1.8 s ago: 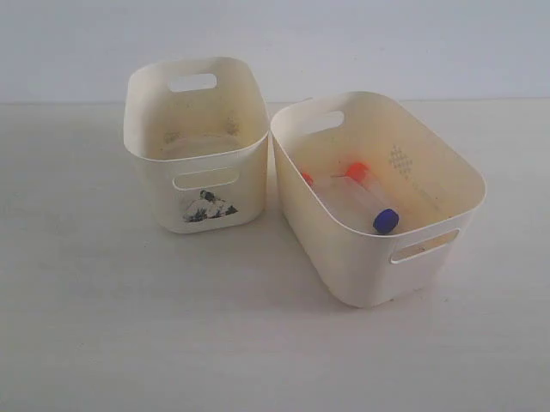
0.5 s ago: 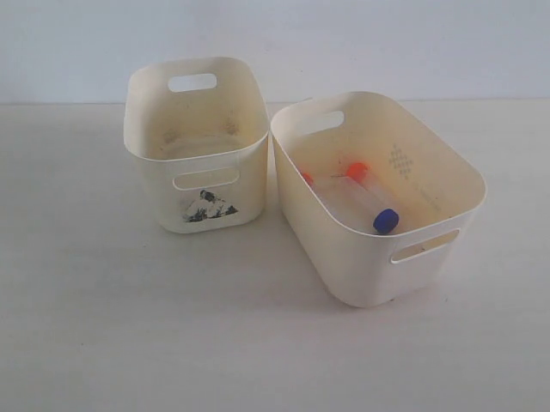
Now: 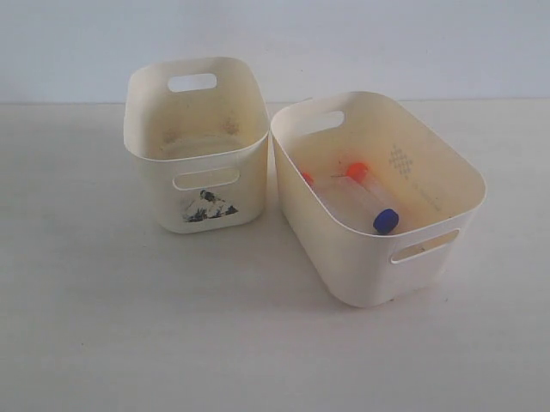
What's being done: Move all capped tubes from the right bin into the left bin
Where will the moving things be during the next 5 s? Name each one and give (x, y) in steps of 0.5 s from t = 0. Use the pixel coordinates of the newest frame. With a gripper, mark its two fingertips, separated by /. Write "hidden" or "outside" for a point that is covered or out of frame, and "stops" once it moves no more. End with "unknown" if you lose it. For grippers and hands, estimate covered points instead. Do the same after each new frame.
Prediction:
blue-capped clear tube: (366, 202) (366, 202) (366, 202) (366, 202) (366, 202) (366, 202) (360, 207) (329, 128) (278, 65) (189, 134) (185, 146)
robot's right gripper: outside outside (389, 100)/(389, 100) (369, 159)/(370, 159) (346, 177)/(346, 177) (337, 201)/(358, 194) (348, 215)/(378, 201) (348, 196)/(369, 187) (210, 20)/(235, 19) (176, 18)/(194, 18) (346, 31)/(346, 31)

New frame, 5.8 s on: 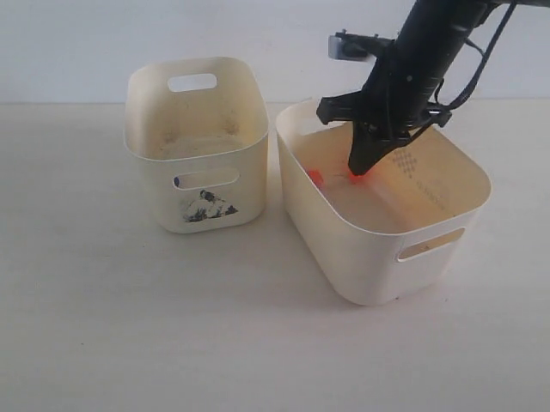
orange-capped clear tube: (331, 201) (330, 201) (329, 202) (303, 164) (260, 102) (217, 40) hidden hidden hidden hidden hidden
robot's right gripper: (354, 169)/(354, 169) (332, 182)/(347, 181) (317, 206)/(356, 205) (324, 217)/(345, 218) (326, 131)/(350, 131) (201, 32)/(224, 35) (250, 43)/(250, 43) (357, 158)/(357, 158) (348, 189)/(348, 189) (337, 201)/(337, 201) (312, 214)/(341, 211)

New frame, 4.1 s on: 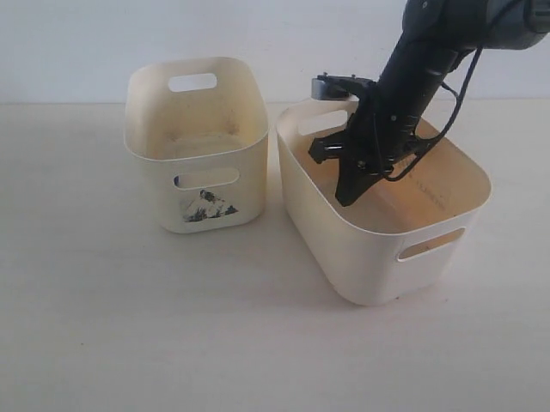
blue-capped clear tube: (178, 167) (178, 167) (177, 167) (172, 166) (168, 165) (166, 165) (166, 165) (166, 165) (166, 165) (161, 165) (159, 165)
orange-capped clear tube: (380, 191) (377, 191) (374, 191) hidden hidden hidden (365, 191) (365, 191) (365, 191) (353, 199) hidden
cream bin with mountain print: (198, 146) (198, 146) (197, 146) (192, 146) (187, 147) (185, 147) (185, 147) (185, 147) (185, 147) (179, 147) (176, 148)
cream bin with checkered print: (378, 196) (376, 196) (374, 197) (371, 198) (369, 199) (367, 199) (366, 199) (366, 199) (366, 199) (354, 206) (354, 205)
robot's right gripper: (342, 199)/(342, 199) (336, 207)/(336, 207) (302, 214)/(353, 211) (300, 223)/(356, 222) (295, 228)/(351, 213) (342, 219)/(344, 219) (351, 141)/(352, 141) (331, 187)/(331, 187) (302, 200)/(350, 200) (286, 224)/(336, 219) (295, 250)/(341, 242)

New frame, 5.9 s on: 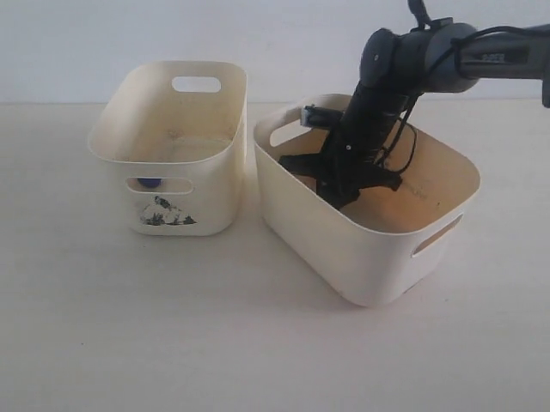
cream bin with checkered print: (362, 199) (376, 191) (376, 191) (376, 191) (376, 191) (376, 191) (372, 193) (358, 202) (351, 205) (344, 209) (343, 209)
robot's right gripper: (320, 216)/(321, 216) (339, 172)/(339, 172) (315, 190)/(315, 190) (323, 192)/(323, 192) (351, 146)/(351, 145) (369, 118)/(369, 117) (368, 150)/(368, 149) (341, 183)/(341, 183) (333, 187)/(333, 187) (304, 228)/(343, 174) (310, 243)/(346, 188)

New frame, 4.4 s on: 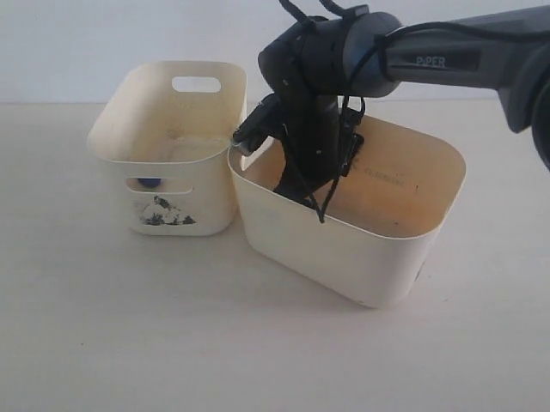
orange-capped clear tube: hidden hidden hidden hidden hidden hidden hidden (206, 43) (174, 90) (169, 149) (168, 168)
cream bin with checkered print: (345, 209) (343, 209) (344, 206) (341, 206) (340, 205) (344, 202) (347, 197) stops
robot's right gripper: (306, 219)/(339, 175) (309, 242)/(346, 187) (324, 226)/(342, 198) (321, 227)/(340, 197) (320, 223)/(338, 196) (335, 208)/(348, 191) (343, 159)/(361, 143) (186, 57)/(210, 47) (172, 67)/(184, 62) (361, 94)/(361, 94) (323, 160)/(324, 160)

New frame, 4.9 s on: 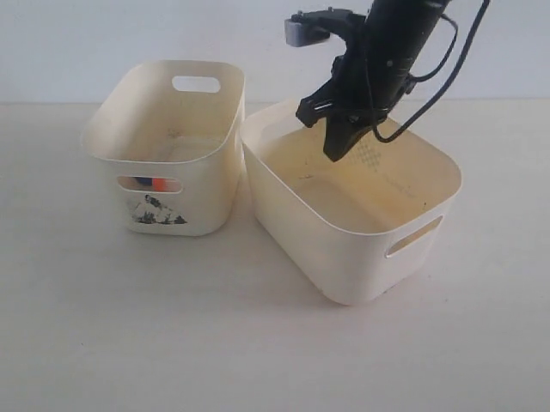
robot's right gripper: (329, 154)/(330, 154) (323, 157)/(323, 157) (317, 134)/(317, 134) (300, 180)/(300, 180) (299, 204)/(305, 203) (283, 205)/(329, 201) (280, 205)/(318, 203) (283, 229)/(317, 228) (276, 227)/(324, 228) (302, 239)/(317, 239) (289, 235)/(327, 235)

